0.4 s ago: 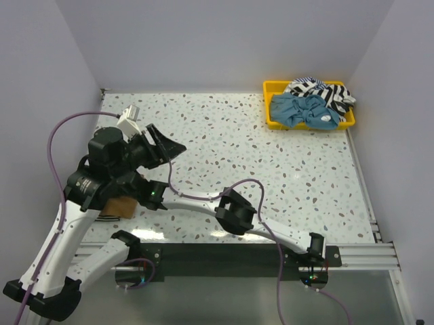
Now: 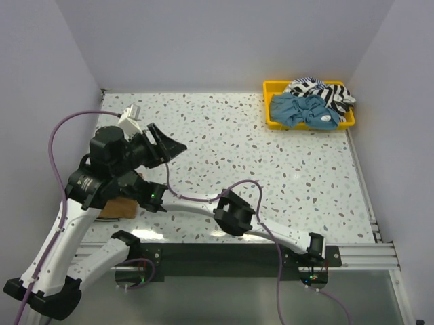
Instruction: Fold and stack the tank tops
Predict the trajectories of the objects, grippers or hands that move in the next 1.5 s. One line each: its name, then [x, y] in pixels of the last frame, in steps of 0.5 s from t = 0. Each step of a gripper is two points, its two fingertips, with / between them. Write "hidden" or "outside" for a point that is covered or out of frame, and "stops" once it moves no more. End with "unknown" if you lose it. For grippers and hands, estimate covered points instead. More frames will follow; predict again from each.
robot's left gripper: [173, 151]/[185, 146] [170, 137]/[183, 132] [170, 133]/[185, 130] [188, 161]/[204, 159]
robot's right gripper: [80, 193]/[94, 190] [95, 186]/[111, 182] [160, 162]/[176, 161] [222, 170]/[240, 170]

